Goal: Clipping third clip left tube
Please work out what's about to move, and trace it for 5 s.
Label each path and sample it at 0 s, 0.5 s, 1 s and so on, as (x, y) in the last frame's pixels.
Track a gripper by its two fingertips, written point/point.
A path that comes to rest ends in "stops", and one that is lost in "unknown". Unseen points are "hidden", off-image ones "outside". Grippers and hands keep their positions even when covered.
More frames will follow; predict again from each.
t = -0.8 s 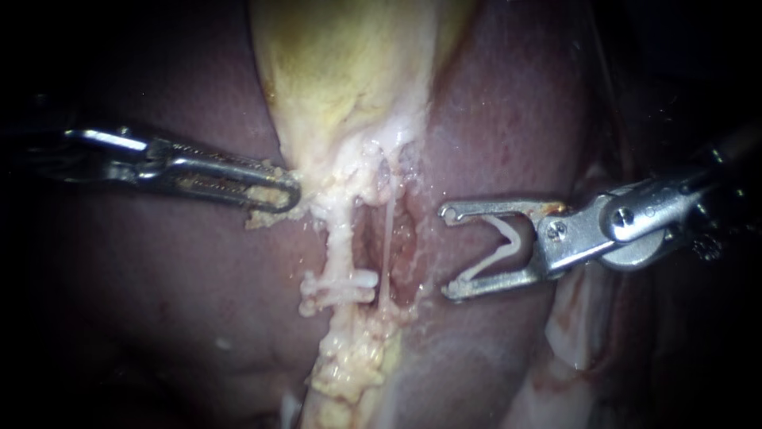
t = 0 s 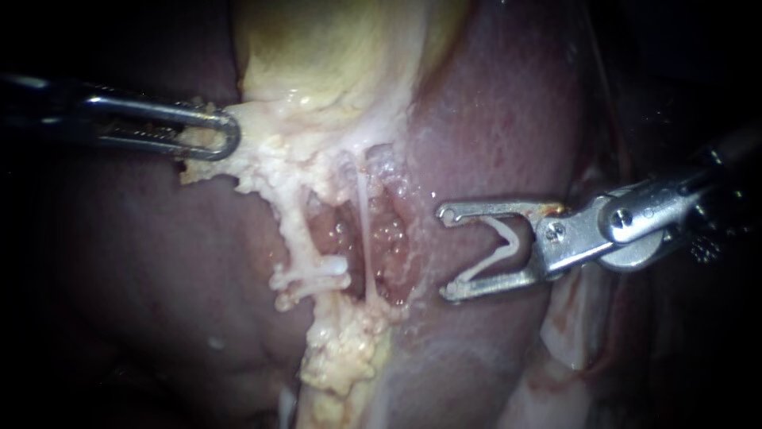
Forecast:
white surgical clip: (489, 249) (466, 253) (441, 255) (415, 256) (385, 256) (338, 256) (313, 250) (294, 243) (289, 240) (283, 237) (280, 235)
left gripper: (237, 132)/(231, 143) (243, 139)/(236, 149) stops
right gripper: (441, 212)/(444, 293) (417, 217)/(416, 297) (392, 222)/(391, 297) (367, 226)/(368, 296) (339, 228)/(340, 297) (298, 227)/(290, 302) (269, 223)/(266, 294) (244, 218)/(249, 284) (241, 221)/(243, 272) (238, 224)/(237, 261) (236, 225)/(233, 254)

